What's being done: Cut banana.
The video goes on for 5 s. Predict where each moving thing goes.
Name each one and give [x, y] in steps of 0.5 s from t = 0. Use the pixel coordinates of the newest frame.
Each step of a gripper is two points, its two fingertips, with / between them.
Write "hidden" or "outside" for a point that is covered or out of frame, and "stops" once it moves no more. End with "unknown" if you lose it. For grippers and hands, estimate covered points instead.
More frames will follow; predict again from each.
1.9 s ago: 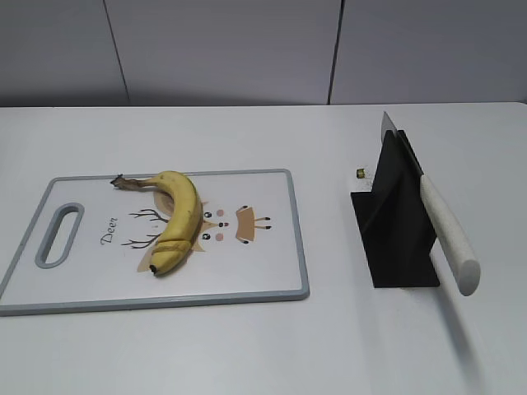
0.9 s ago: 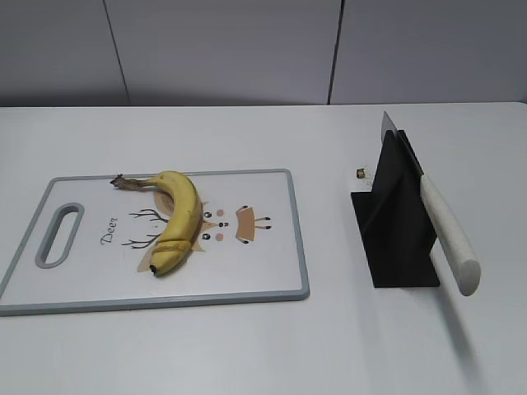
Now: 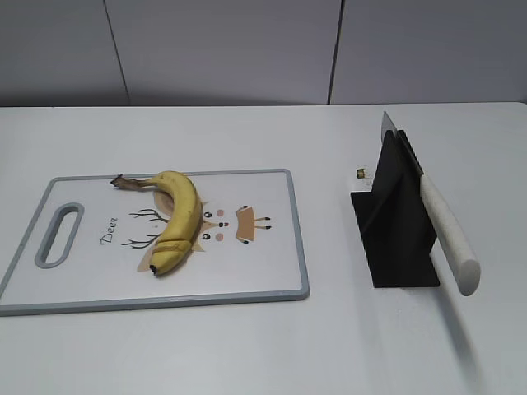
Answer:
knife with white handle: [431, 202] [431, 202] [431, 202] [431, 202] [431, 202] [431, 202] [431, 202] [431, 202] [431, 204] [439, 196] [453, 148]
robot's right gripper: outside outside outside [519, 192]/outside [448, 219]/[516, 212] [427, 240]/[489, 231] [426, 259]/[471, 252] [425, 257]/[462, 253] [438, 265]/[455, 264] [441, 258]/[458, 257] [465, 190]/[484, 189]

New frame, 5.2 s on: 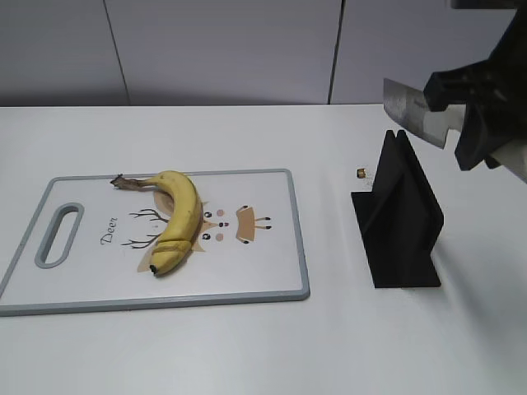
knife with white handle: [457, 129] [459, 75] [417, 48] [320, 59] [234, 117] [211, 151] [205, 151] [202, 153] [208, 171] [215, 189] [221, 207]
robot's left gripper: outside outside outside outside [25, 74]/[33, 121] [99, 137]/[97, 180] [112, 164]/[111, 180] [118, 173]/[118, 173] [133, 209]/[133, 210] [140, 221]/[140, 221] [140, 224]/[140, 225]
robot's right gripper: [471, 162]/[490, 161] [487, 100]/[507, 99] [454, 69]/[469, 62] [374, 72]/[380, 61] [304, 129]/[303, 118] [277, 158]/[275, 148] [274, 156]/[273, 146] [278, 169]/[278, 160] [288, 206]/[288, 197] [287, 210]/[287, 200] [286, 219]/[286, 210]

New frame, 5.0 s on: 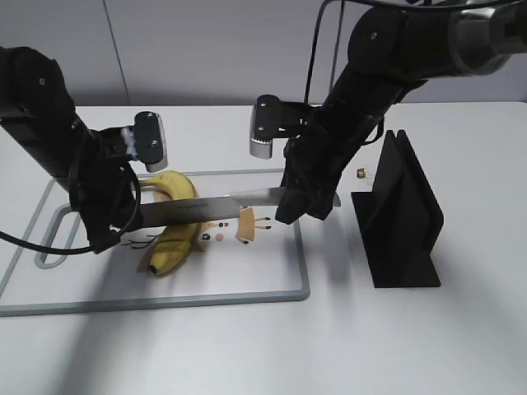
knife with white handle: [221, 206] [224, 221] [223, 215] [220, 194] [216, 171] [223, 151] [267, 137] [335, 118] [403, 100] [439, 113] [447, 136]
robot's left gripper: [140, 223]/[140, 224] [145, 239]/[145, 240] [145, 237]/[145, 237] [138, 211]/[138, 211] [128, 187]/[128, 187] [113, 143]/[115, 163] [58, 74]/[85, 115] outside outside outside outside
robot's right gripper: [286, 219]/[286, 210] [288, 244]/[288, 235] [288, 244]/[288, 234] [286, 211]/[286, 202] [287, 188]/[287, 178] [294, 166]/[294, 155] [304, 145]/[305, 135] [339, 125]/[348, 119] [417, 129]/[433, 127] [461, 126]/[479, 127] [459, 175]/[476, 177]

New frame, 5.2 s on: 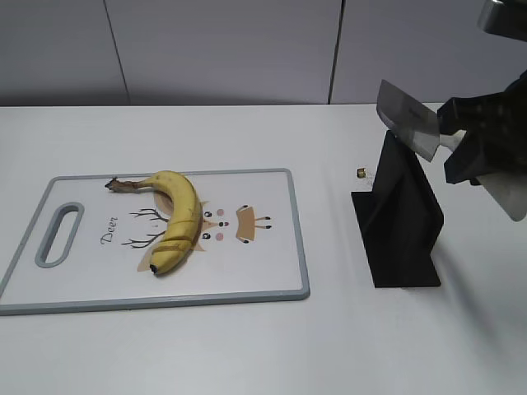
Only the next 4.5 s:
knife with white handle: [447, 145] [455, 141] [443, 170] [432, 187] [428, 199] stops
robot's right gripper: [457, 175]/[474, 177] [463, 170]/[480, 172] [446, 200]/[463, 201] [425, 218]/[454, 221] [431, 236]/[492, 235] outside outside outside stops

